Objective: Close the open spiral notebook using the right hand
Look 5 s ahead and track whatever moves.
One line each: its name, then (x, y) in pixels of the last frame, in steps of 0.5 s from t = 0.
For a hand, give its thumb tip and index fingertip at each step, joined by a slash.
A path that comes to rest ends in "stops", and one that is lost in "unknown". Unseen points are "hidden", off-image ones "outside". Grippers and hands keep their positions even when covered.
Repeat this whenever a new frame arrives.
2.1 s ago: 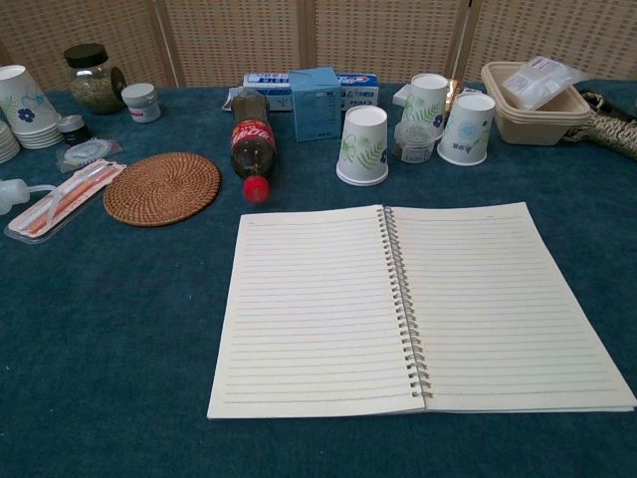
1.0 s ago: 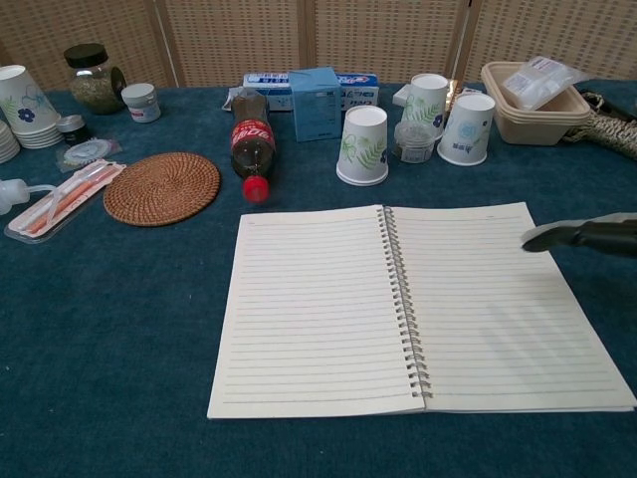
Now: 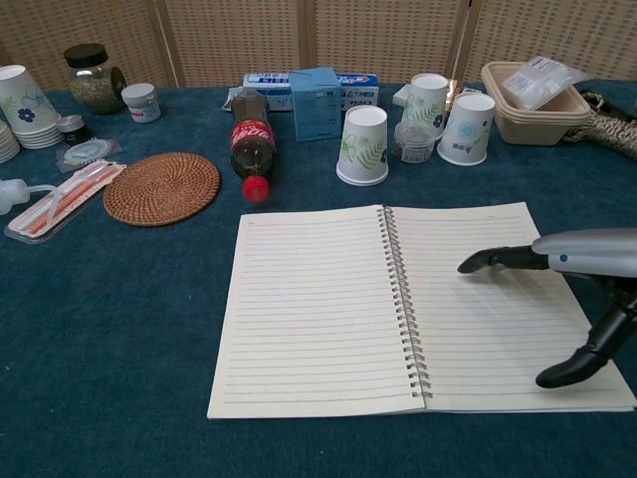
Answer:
white spiral notebook: (409, 312) (431, 315) (511, 325) (511, 325) (511, 325) (552, 348) (580, 365) (585, 369) stops
five-fingered robot hand: (536, 381)/(458, 270) (614, 406)/(527, 285) outside (635, 423)/(532, 280) (574, 468)/(475, 317) (622, 476)/(535, 359) (635, 465)/(584, 343) (635, 448)/(610, 303) outside outside outside

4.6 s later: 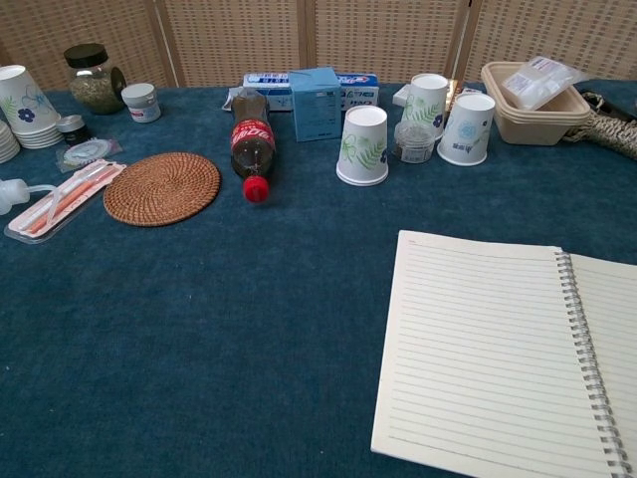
white spiral notebook: (585, 369) (585, 369) (584, 368) (577, 362) (560, 347) (535, 319) (500, 293) (450, 276) (397, 261) (390, 267) (393, 266)
five-fingered robot hand: outside outside outside outside outside outside outside outside (459, 242)/(372, 71) (420, 225)/(349, 97) (451, 149)/(398, 98)

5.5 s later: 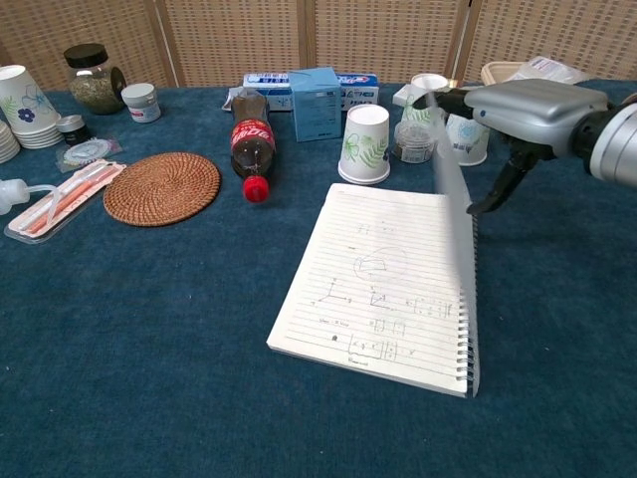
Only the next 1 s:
white spiral notebook: (384, 280) (378, 287) (376, 292)
five-fingered robot hand: (467, 211)/(413, 105) (405, 205)/(363, 97) (471, 177)/(424, 53)

